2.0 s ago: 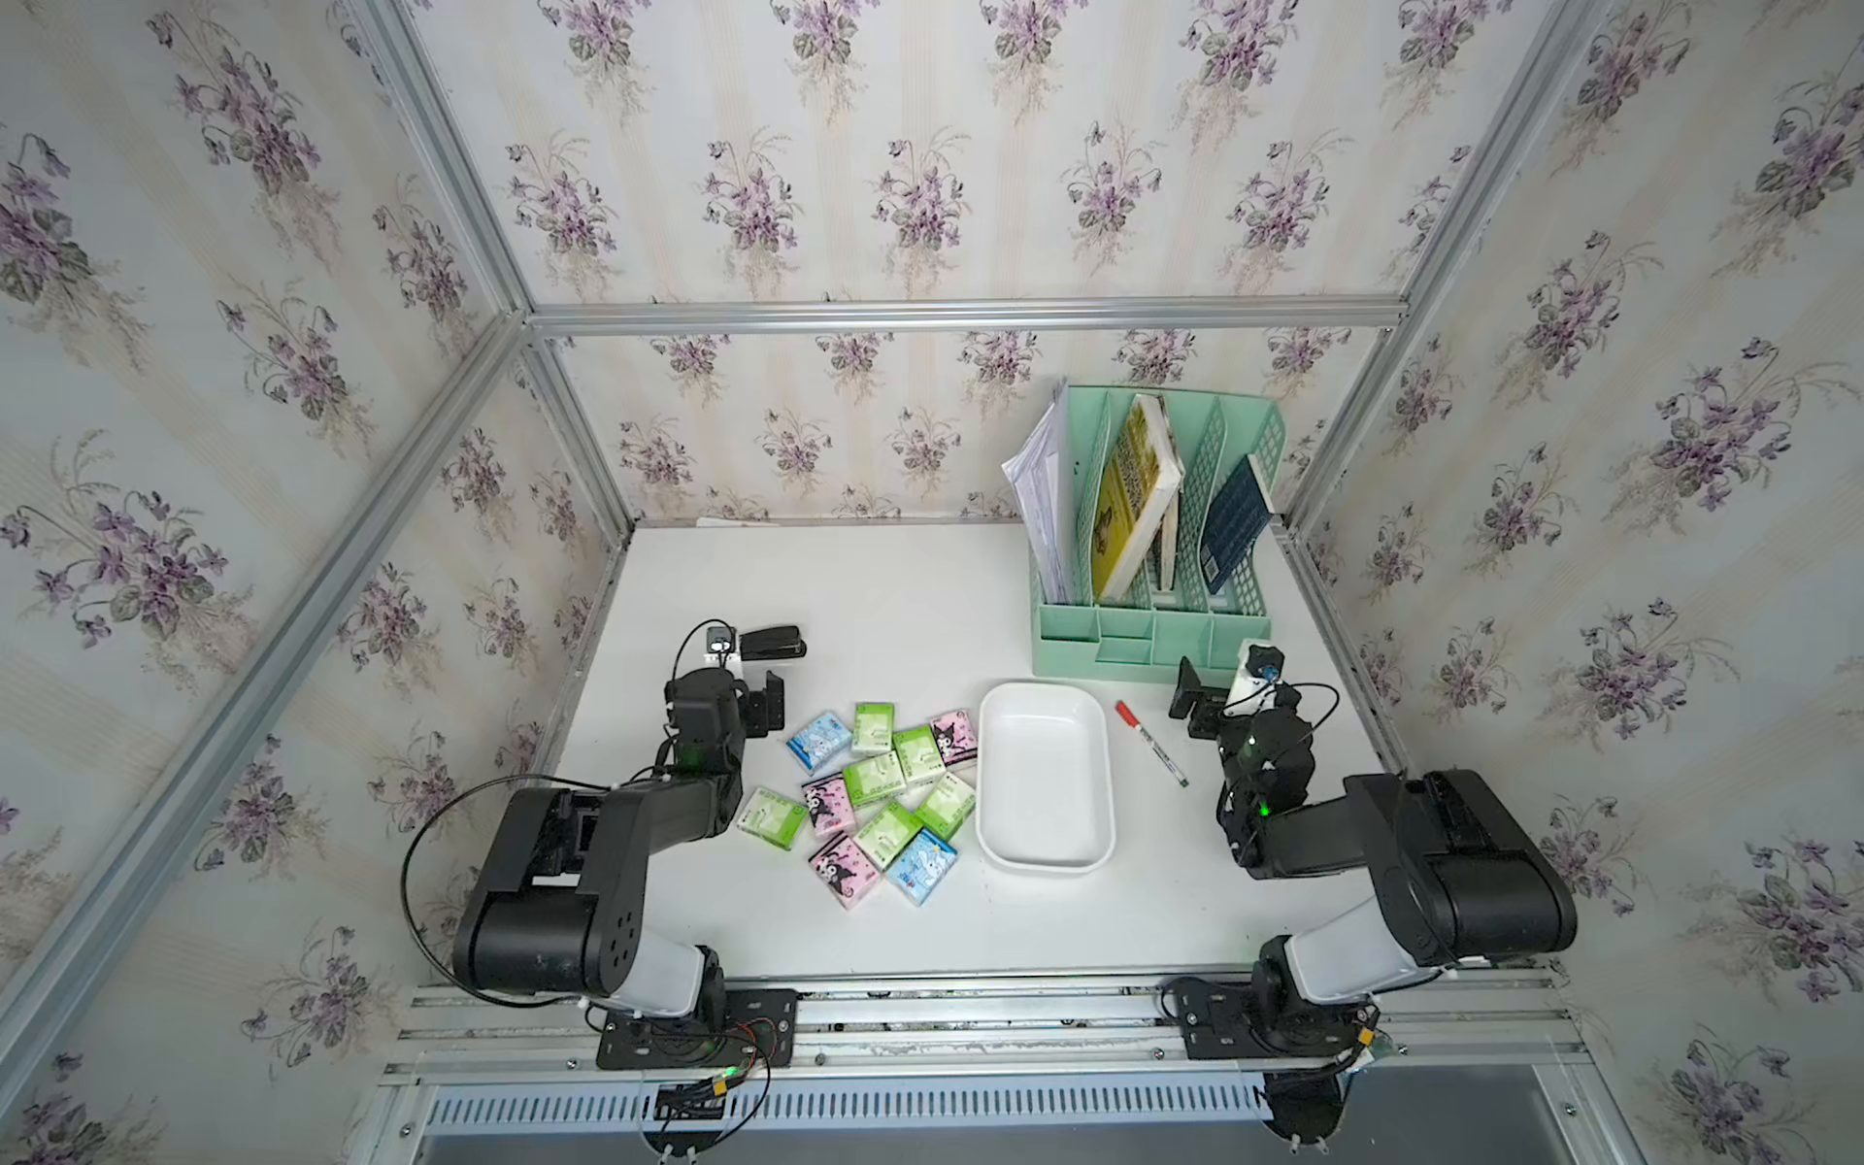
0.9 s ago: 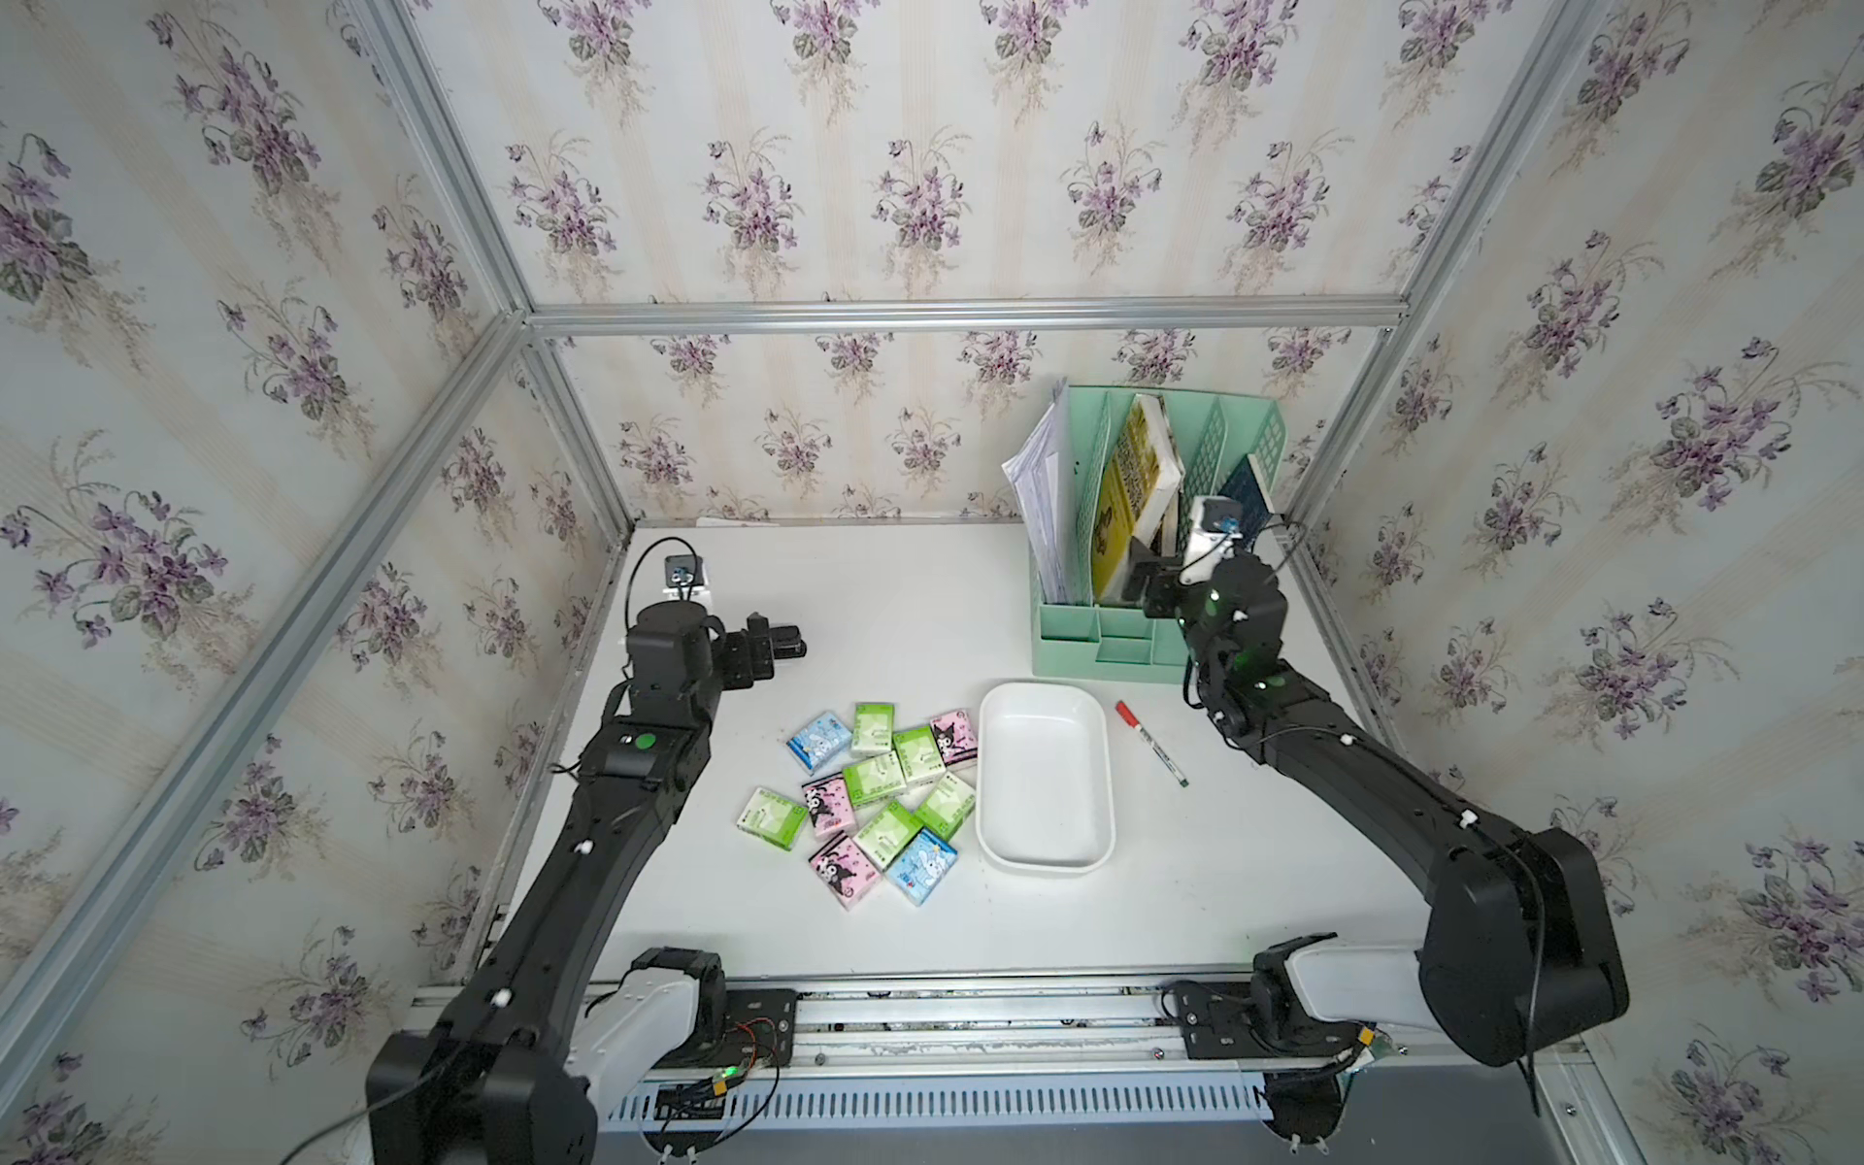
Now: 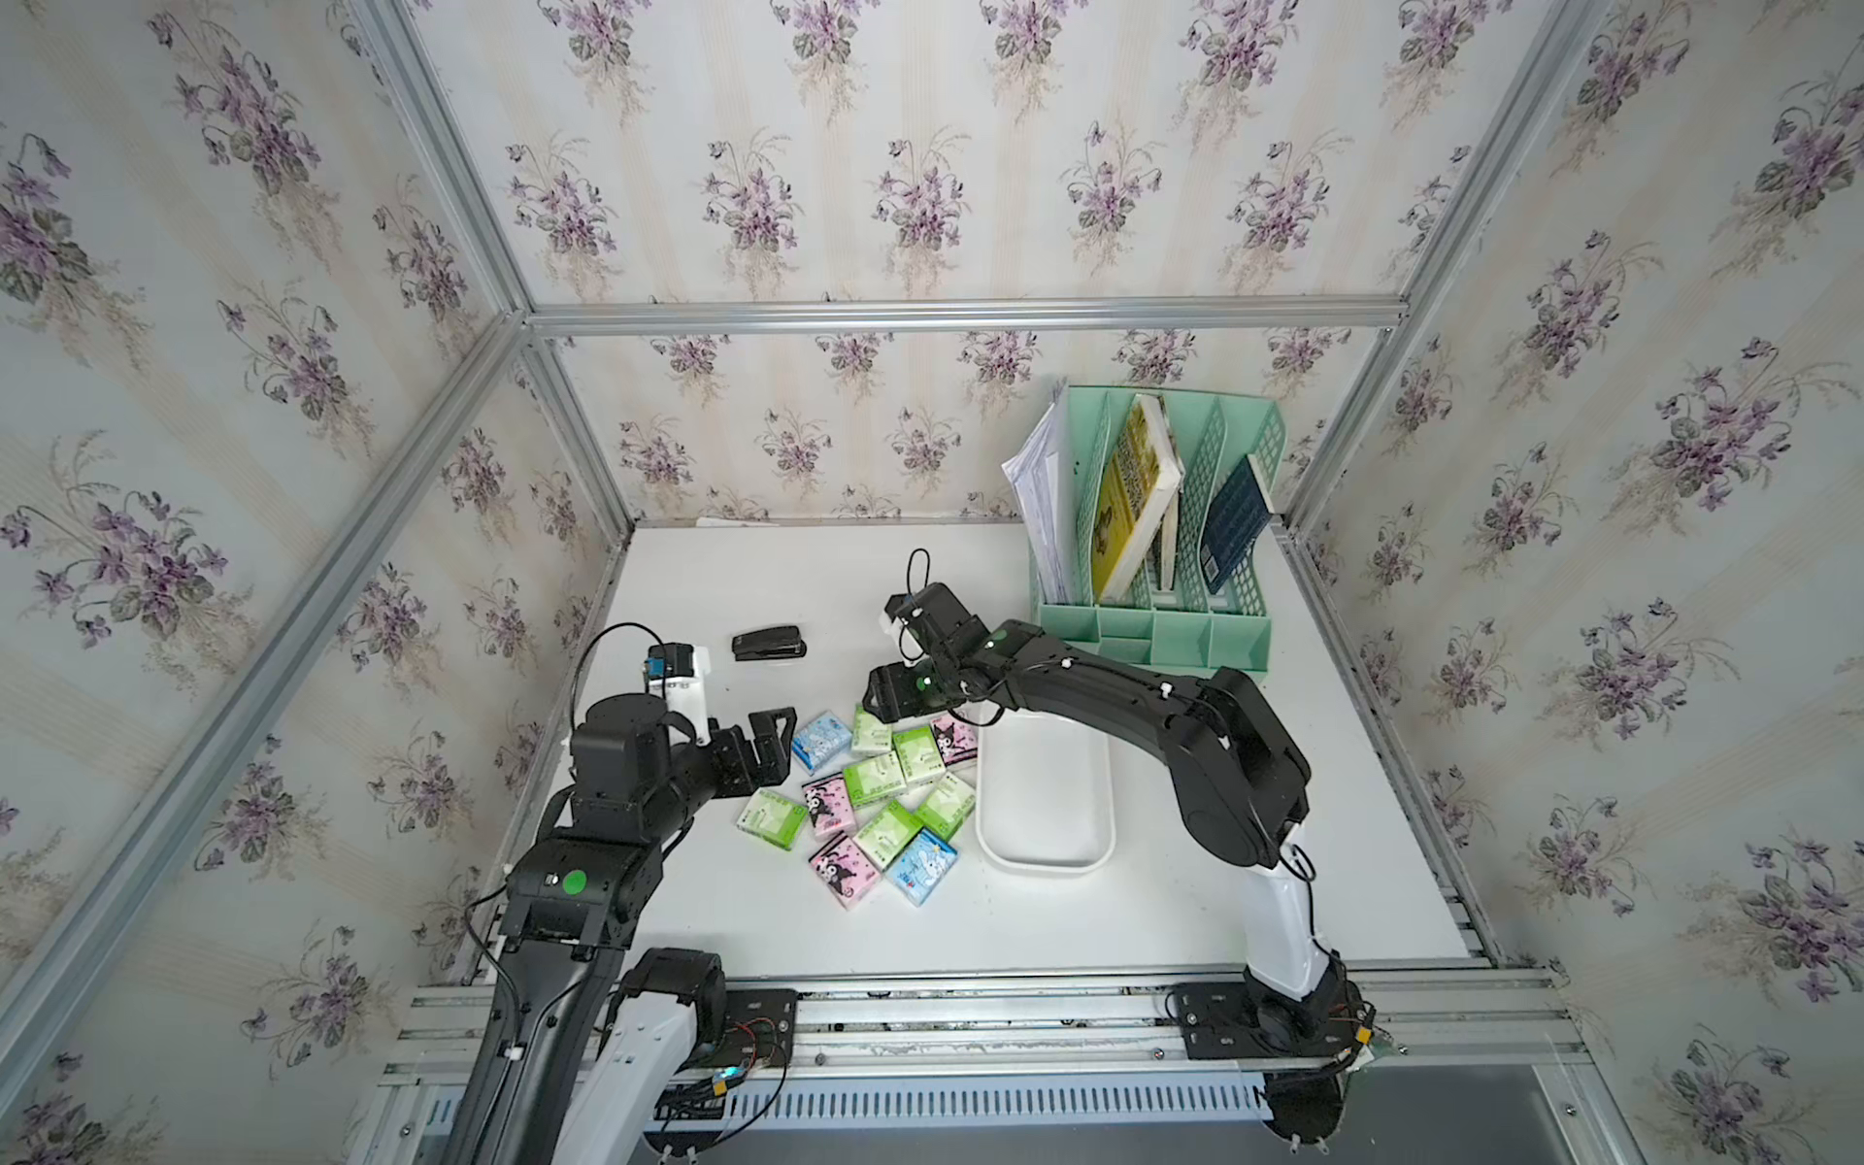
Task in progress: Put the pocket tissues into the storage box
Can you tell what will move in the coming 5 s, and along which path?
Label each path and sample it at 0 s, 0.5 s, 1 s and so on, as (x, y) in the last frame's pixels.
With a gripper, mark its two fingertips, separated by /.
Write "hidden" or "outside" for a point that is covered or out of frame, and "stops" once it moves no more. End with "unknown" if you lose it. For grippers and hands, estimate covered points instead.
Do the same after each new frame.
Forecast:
green tissue pack: (874, 725) (874, 725) (859, 728) (848, 654) (997, 701) (1029, 751) (1017, 729) (1004, 731) stops
robot's right gripper: (866, 704)/(906, 695) (874, 724)/(908, 718) (863, 725)/(875, 723) (860, 650)/(863, 649) (1013, 686)/(1016, 686) (1044, 734)/(1047, 734) (1030, 716)/(1032, 716) (1017, 721)/(1019, 721) (1001, 718)/(1019, 722) (997, 706)/(1026, 709) (996, 720)/(1011, 721)

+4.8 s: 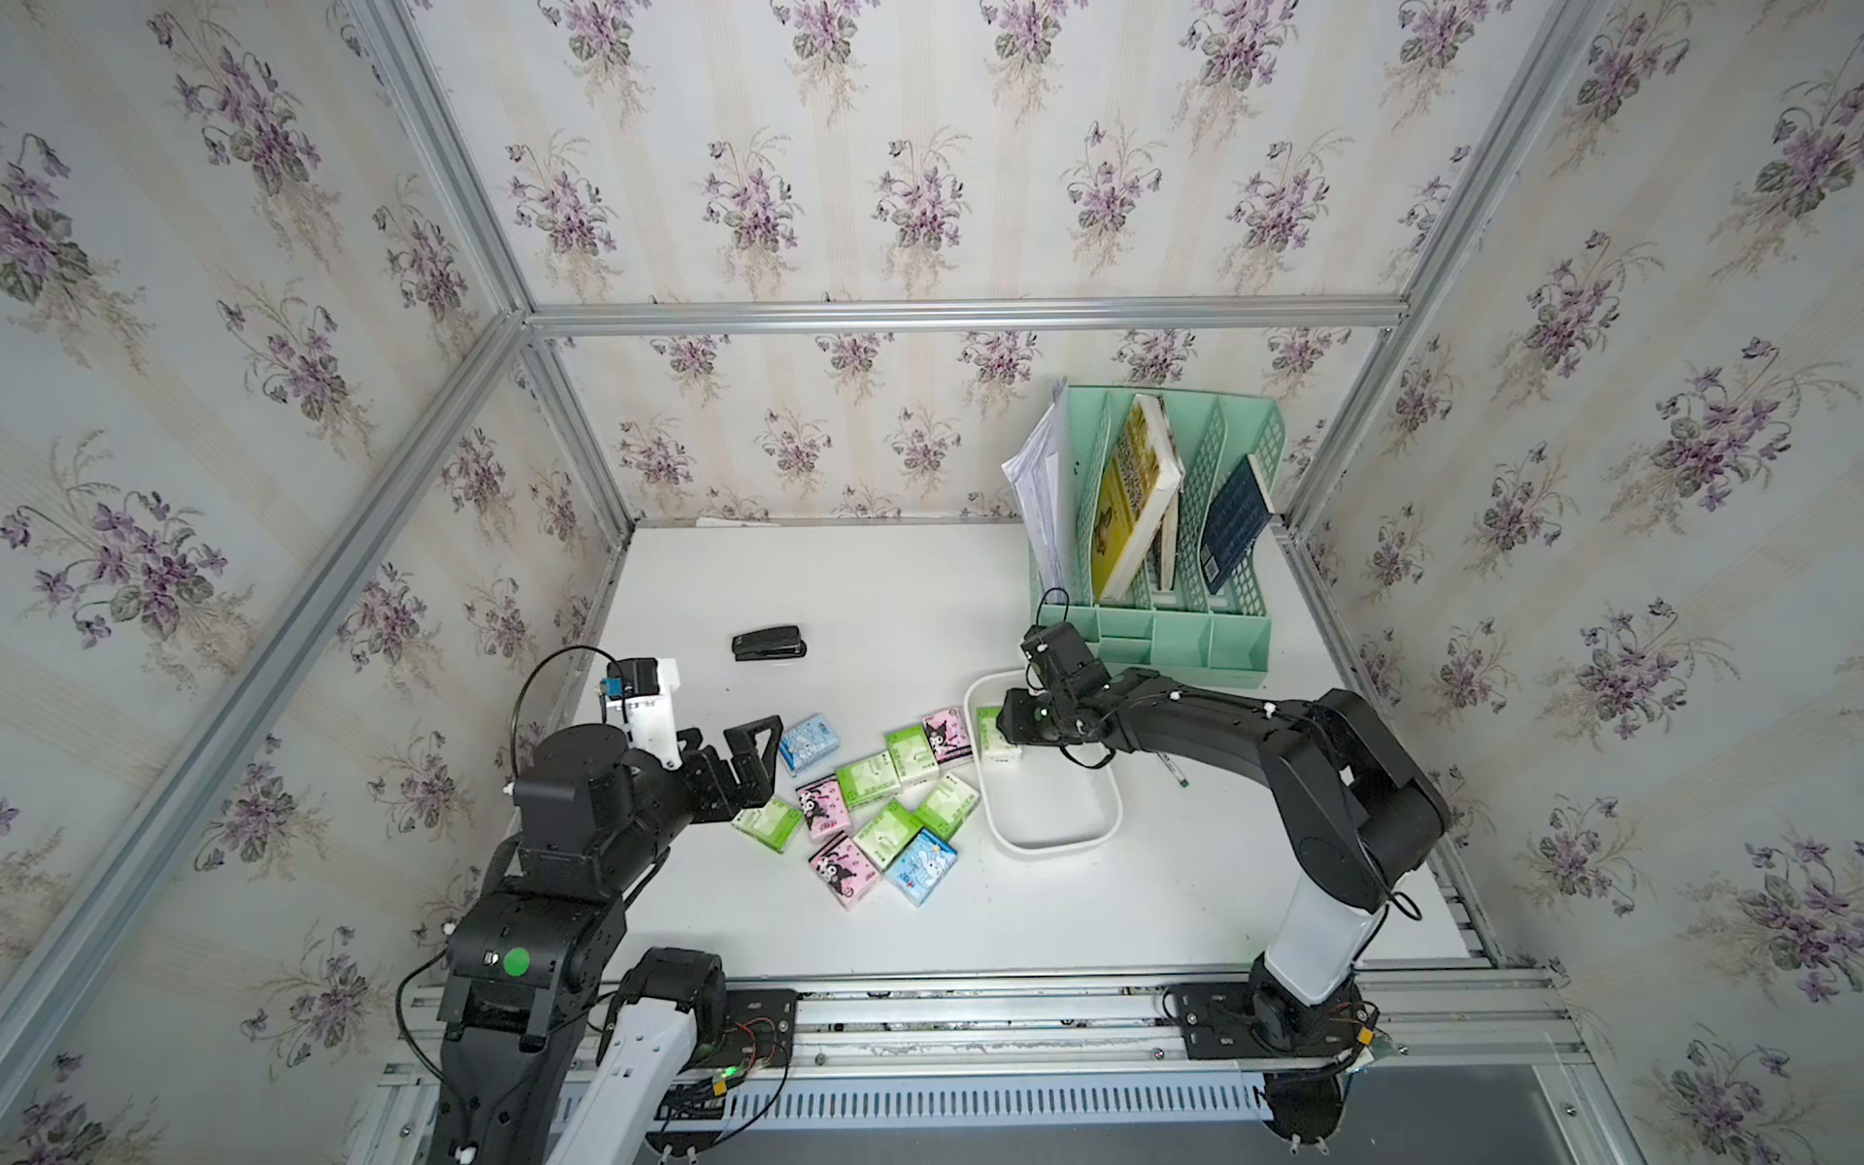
blue tissue pack: (807, 743) (807, 743) (807, 743) (806, 743) (803, 744) (800, 741) (797, 695) (972, 677) (1034, 697) stops
robot's left gripper: (702, 731)/(779, 721) (701, 737)/(779, 726) (702, 738)/(779, 725) (684, 742)/(763, 721) (684, 746)/(763, 724) (682, 748)/(762, 727) (680, 762)/(761, 740) (710, 756)/(783, 736) (781, 738)/(851, 731) (878, 721)/(949, 732) (887, 716)/(959, 729)
robot's right gripper: (999, 722)/(1021, 724) (986, 722)/(1012, 721) (946, 694)/(979, 685) (851, 726)/(885, 712) (804, 742)/(841, 727) (813, 746)/(827, 742) (809, 690)/(814, 688) (995, 685)/(1001, 684) (1063, 702)/(1069, 702) (1050, 704)/(1055, 703) (1039, 705)/(1044, 705)

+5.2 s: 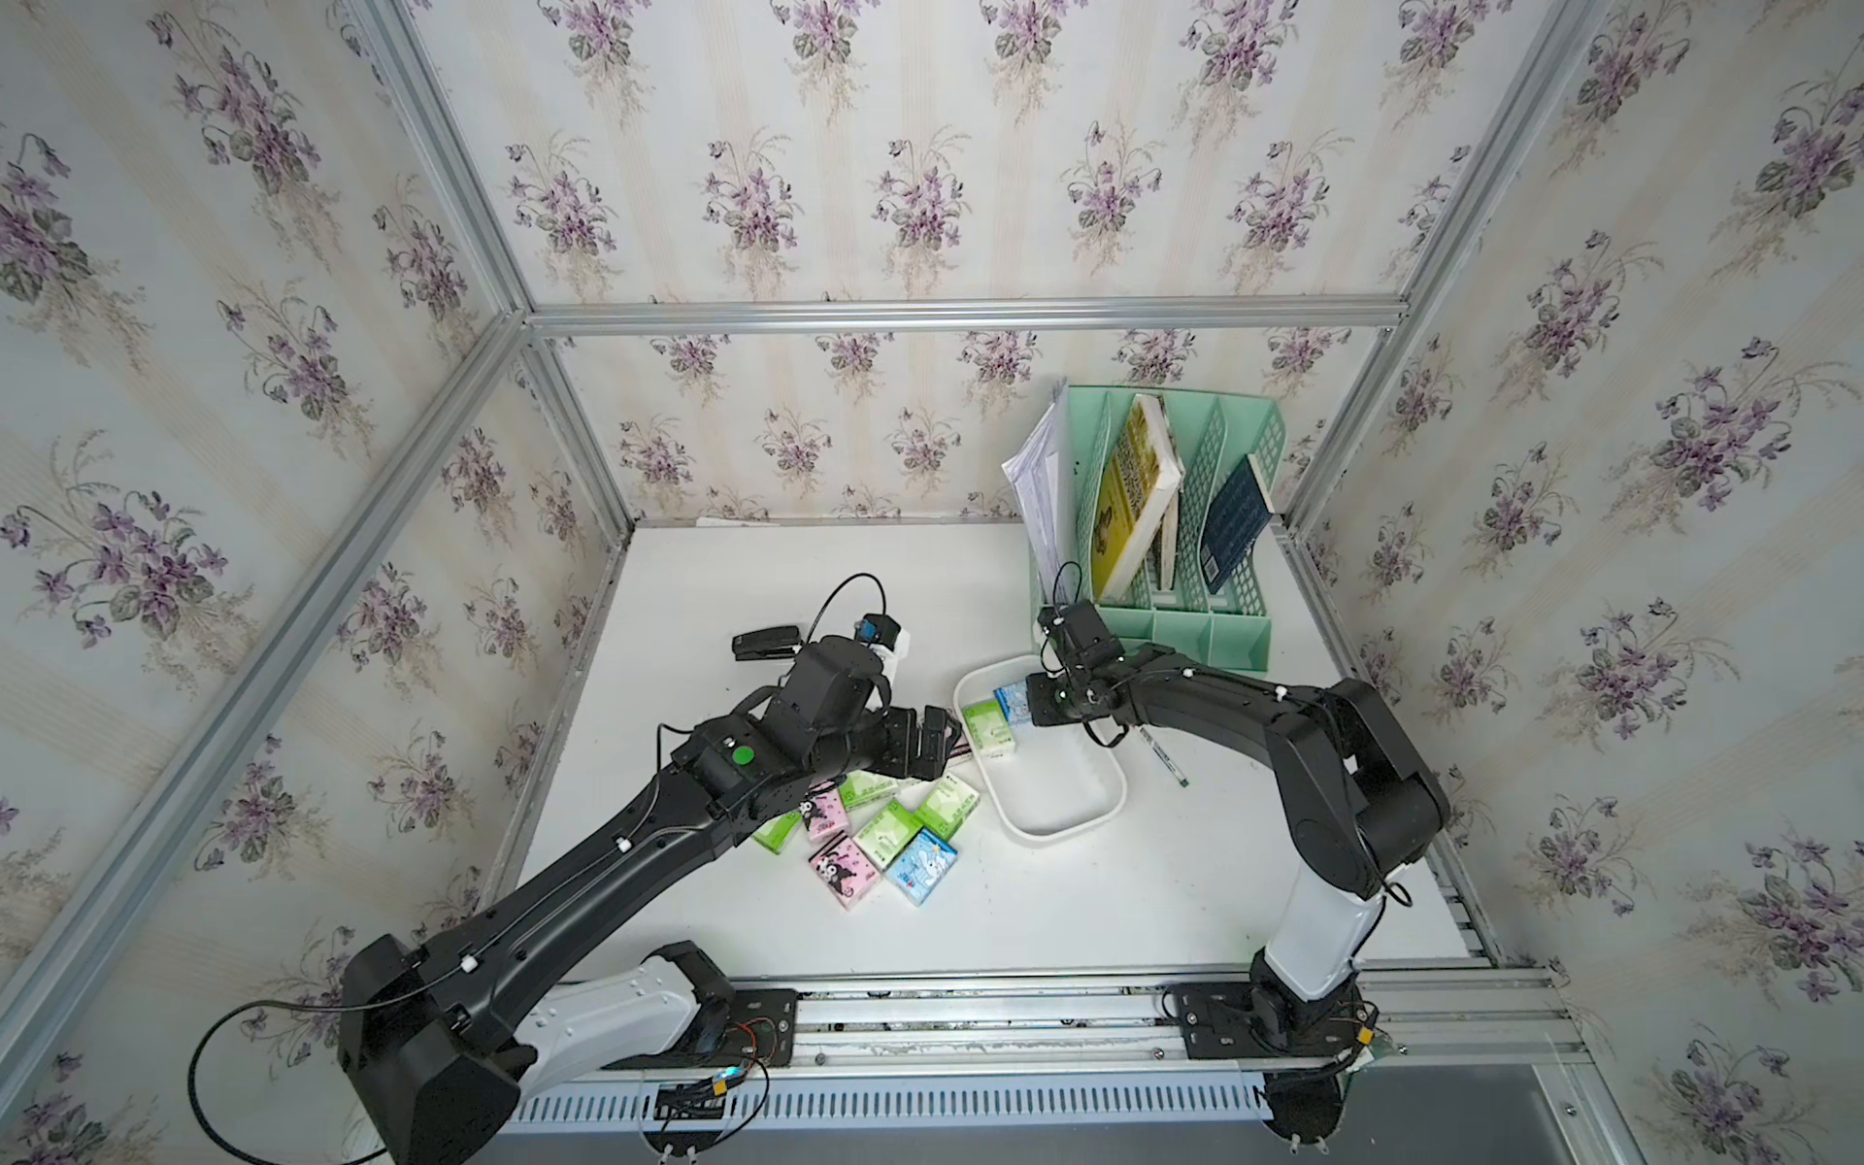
green tissue pack: (987, 725) (993, 725) (993, 725) hidden (1012, 725) (1040, 725) stops
blue tissue pack: (1022, 699) (1025, 699) hidden hidden hidden hidden hidden hidden hidden (1086, 702) (1086, 702)
pink tissue pack: (947, 734) (947, 734) (947, 734) hidden (947, 738) (947, 740) (947, 743) (1003, 728) (1059, 714) (1095, 738) (1082, 772)
white storage box: (1040, 749) (1043, 749) (1043, 749) (1044, 749) (1058, 749) (1084, 751) stops
robot's left gripper: (887, 716)/(959, 730) (883, 715)/(955, 729) (828, 713)/(906, 718) (785, 728)/(865, 724) (781, 732)/(862, 728) (786, 732)/(867, 730) (788, 728)/(869, 726) (784, 730)/(866, 729) (795, 729)/(876, 731) stops
robot's right gripper: (1030, 705)/(1048, 703) (1021, 687)/(1064, 682) (981, 714)/(1020, 702) (916, 734)/(953, 719) (915, 713)/(953, 701) (939, 713)/(977, 702) (932, 730)/(967, 721) (939, 723)/(941, 723) (992, 673)/(997, 672) (1100, 722)/(1104, 722) (1084, 756)/(1088, 757)

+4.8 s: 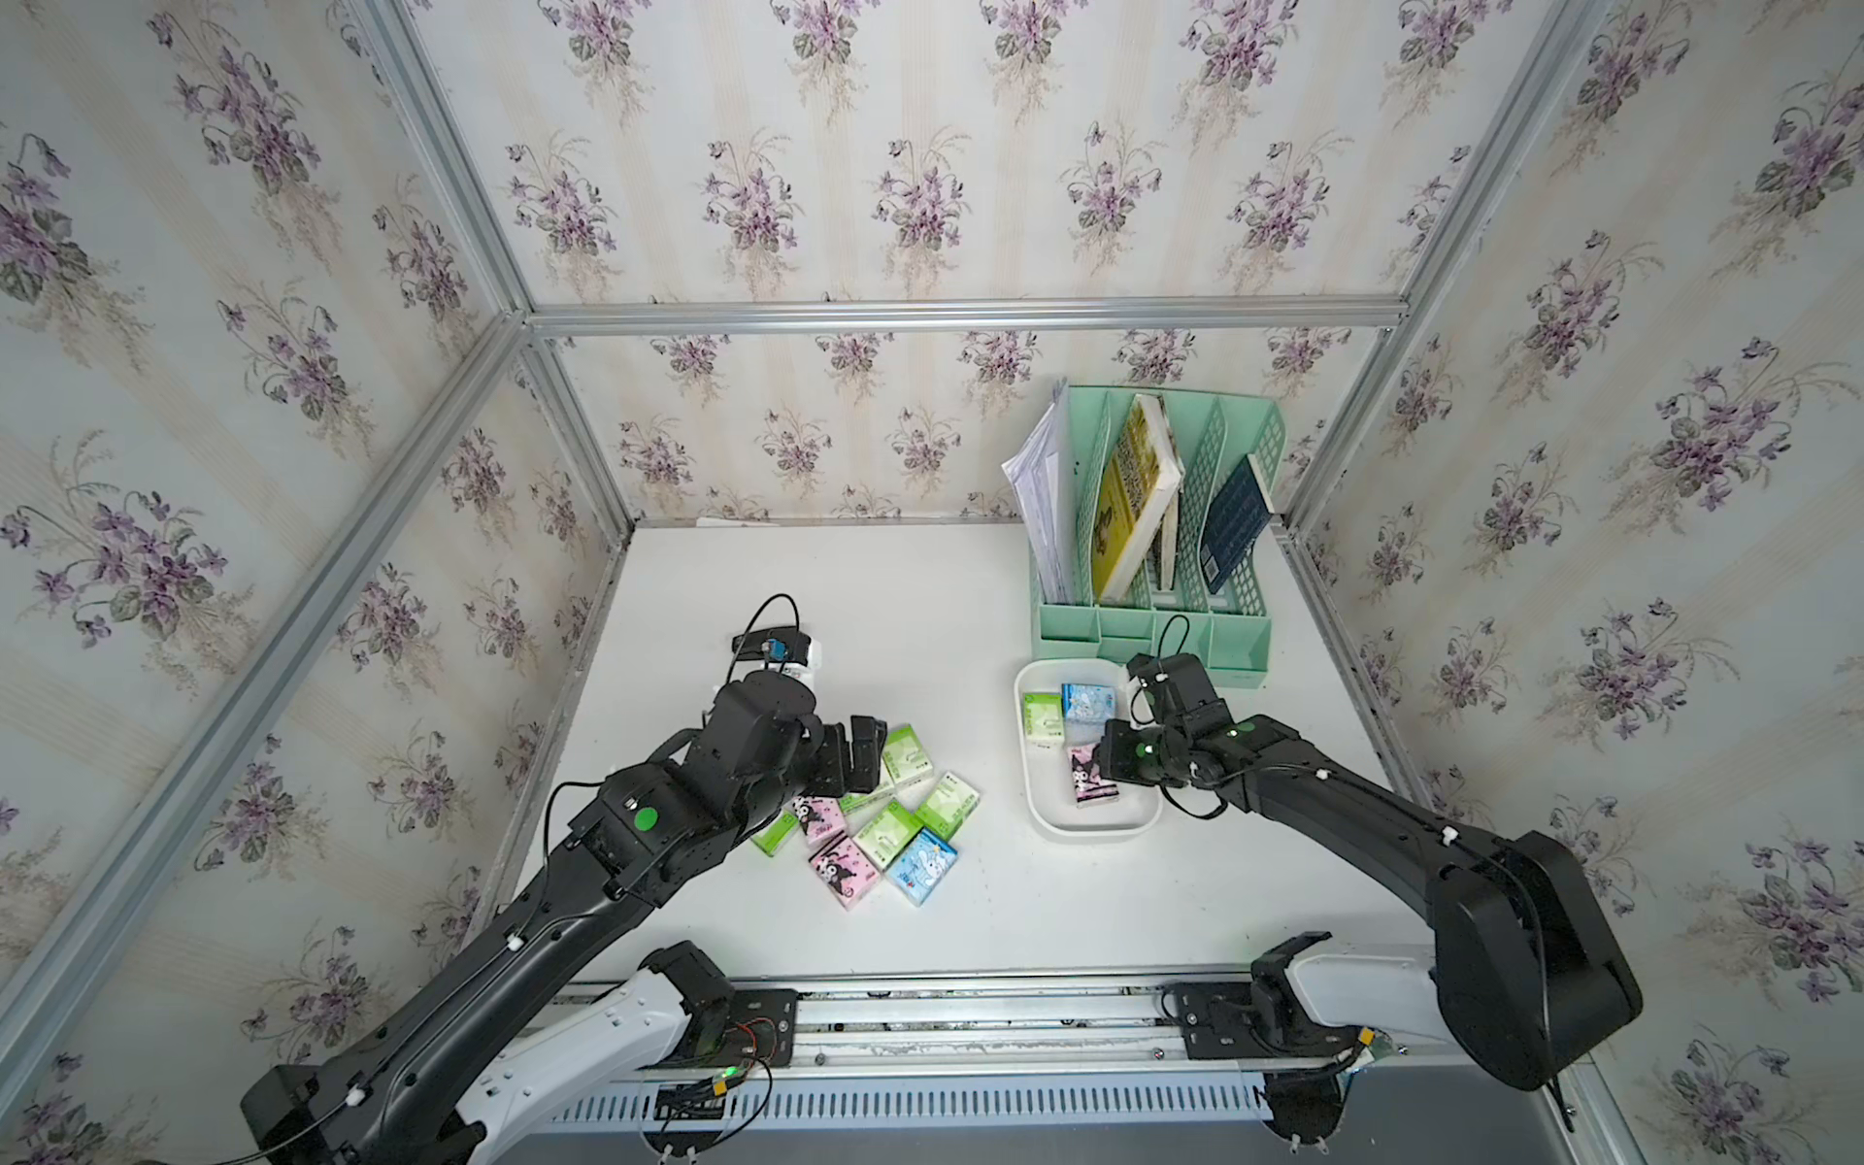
pink tissue pack: (1092, 772) (1066, 772) (1053, 764) stops
robot's left gripper: (804, 725)/(884, 728) (805, 724)/(885, 727) (801, 727)/(881, 730) (802, 730)/(881, 733) (795, 731)/(875, 734) (778, 727)/(860, 727) (722, 739)/(806, 726) (728, 756)/(808, 741) (739, 760)/(817, 745) (740, 760)/(819, 745) (761, 754)/(838, 742)
robot's right gripper: (1096, 755)/(1100, 756) (1068, 758)/(1072, 759) (1056, 749)/(1061, 750) (1052, 744)/(1056, 745) (1036, 735)/(1061, 742) (1039, 684)/(1073, 689) (933, 716)/(967, 706) (901, 742)/(935, 732) (892, 753)/(923, 744) (901, 750)/(902, 750) (901, 703)/(904, 702)

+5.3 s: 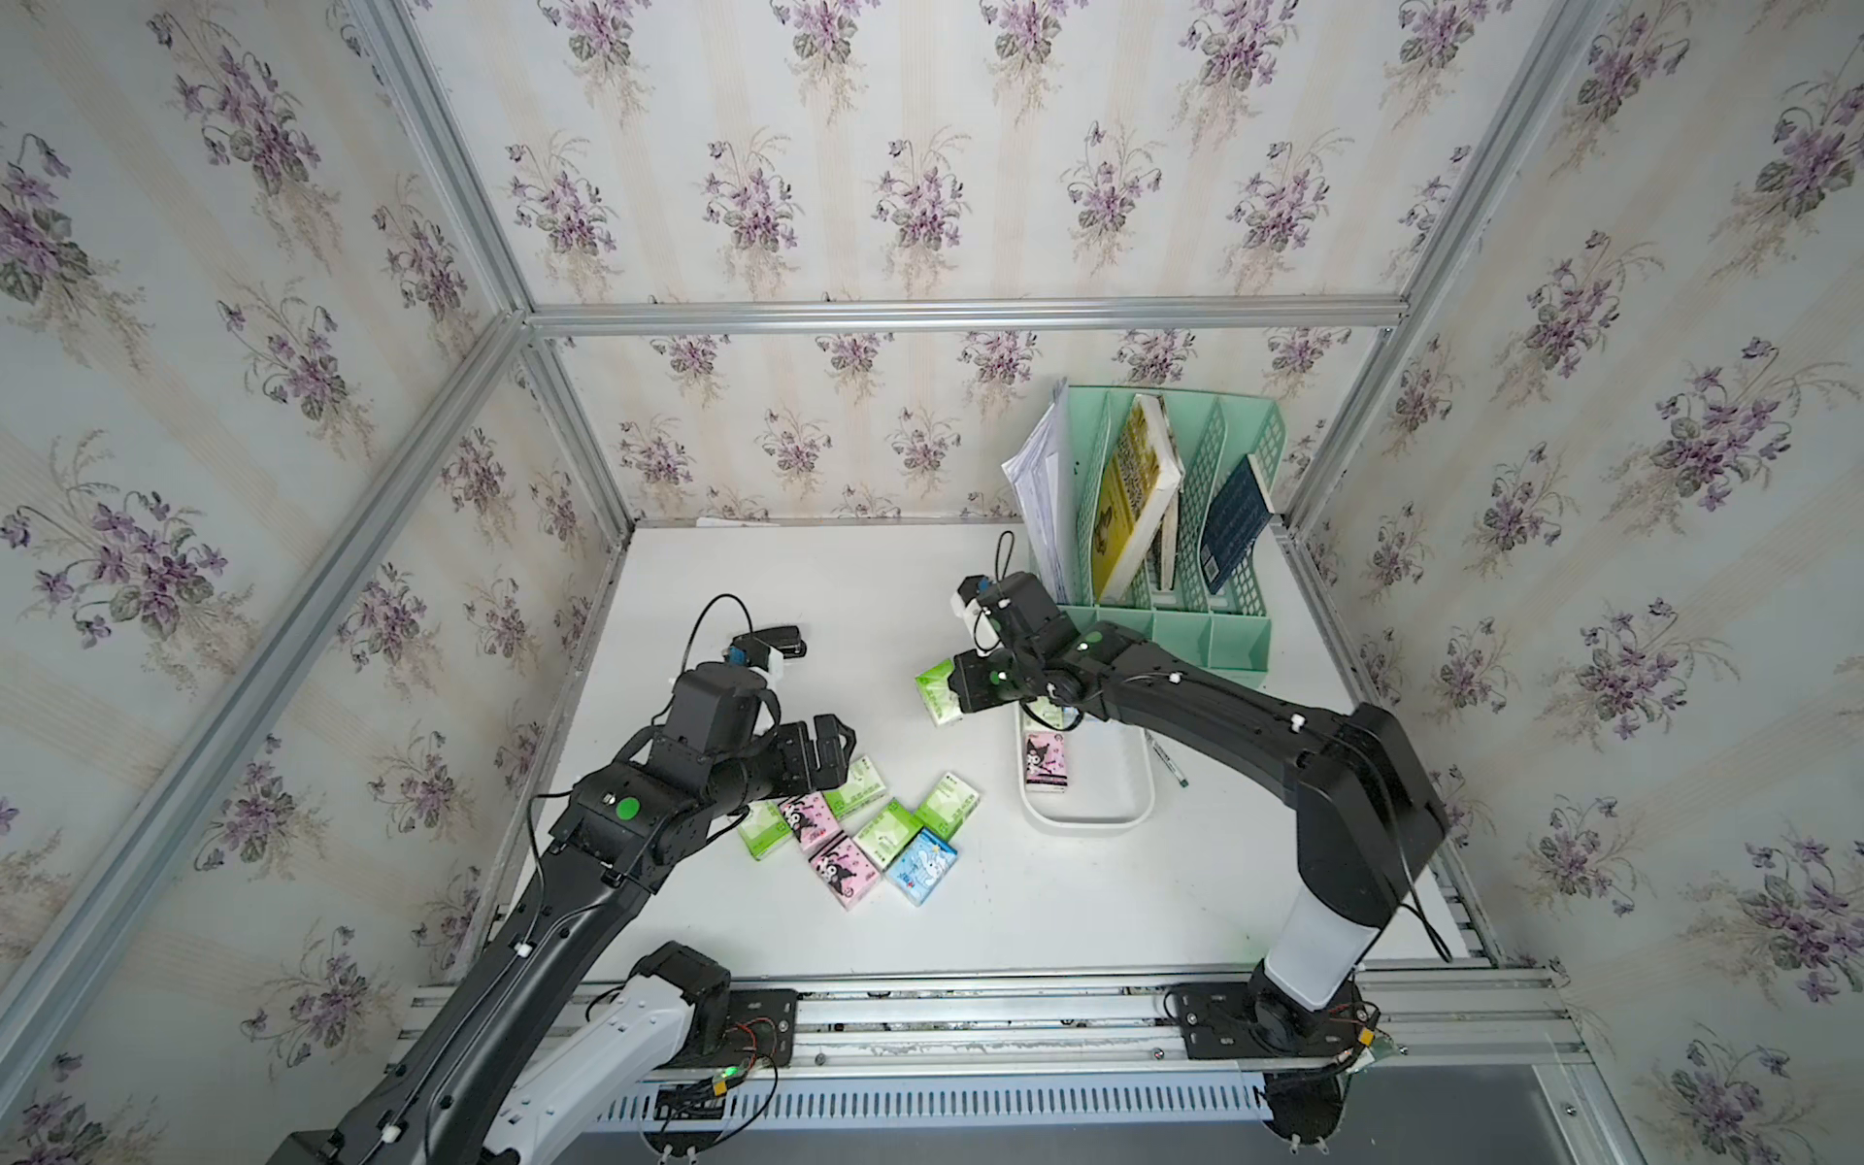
green tissue pack: (944, 690) (1049, 704) (1095, 760) (1089, 751) (1083, 742) (1079, 741) (1083, 743) (1081, 743) (1081, 743) (1081, 743) hidden
robot's left gripper: (779, 749)/(853, 738) (813, 739)/(886, 732) (807, 741)/(880, 735) (802, 745)/(876, 739) (799, 748)/(873, 742) (798, 750)/(873, 743) (802, 744)/(876, 738) (778, 741)/(855, 730) (731, 762)/(801, 730) stops
robot's right gripper: (952, 682)/(955, 682) (1091, 688)/(1095, 687) (1106, 751)/(1110, 751) (1098, 743)/(1102, 744) (1092, 733)/(1095, 733) (1081, 730)/(1091, 732) (1072, 703)/(1100, 708) (1008, 726)/(1038, 721) (898, 746)/(930, 736) (860, 765)/(894, 755) (852, 782)/(873, 775)

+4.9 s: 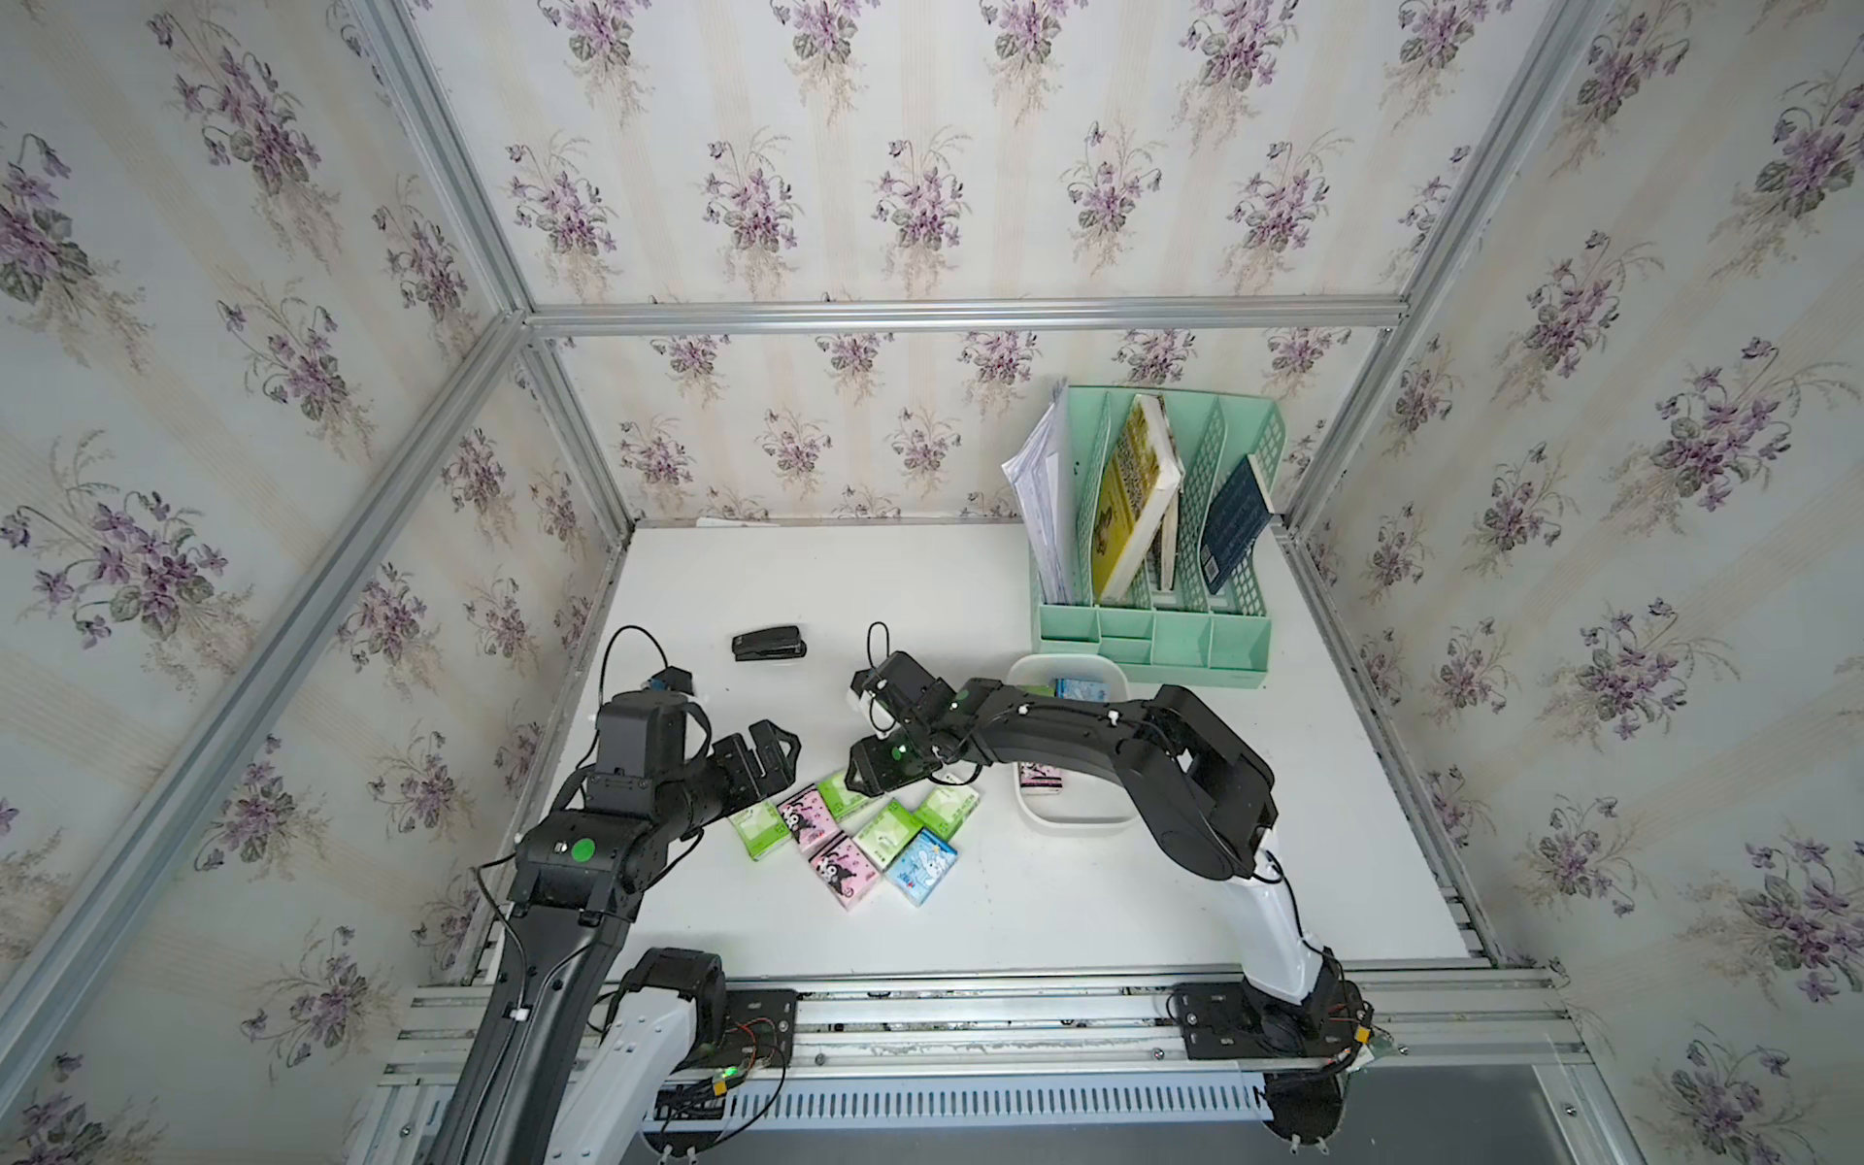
green tissue pack: (848, 789) (843, 764) (934, 725) (1016, 721) (1048, 748) (1081, 775) (1095, 783) (1098, 784) (1098, 786) (1098, 786) hidden
robot's left gripper: (728, 774)/(796, 741) (728, 773)/(796, 741) (768, 769)/(838, 748) (863, 744)/(933, 739) (864, 738)/(935, 735) (862, 739)/(934, 735) (863, 741)/(935, 737) (858, 737)/(930, 733) (780, 739)/(853, 718) (702, 775)/(773, 736) (669, 793)/(738, 747)
robot's right gripper: (850, 783)/(877, 774) (859, 770)/(862, 769) (938, 695)/(941, 695) (1109, 736)/(1111, 737) (1125, 787)/(1128, 787) (1115, 772)/(1117, 773) (1117, 772)/(1119, 773) (1103, 741)/(1131, 748) (1005, 735)/(1049, 729) (855, 764)/(893, 744) (791, 823)/(828, 799)

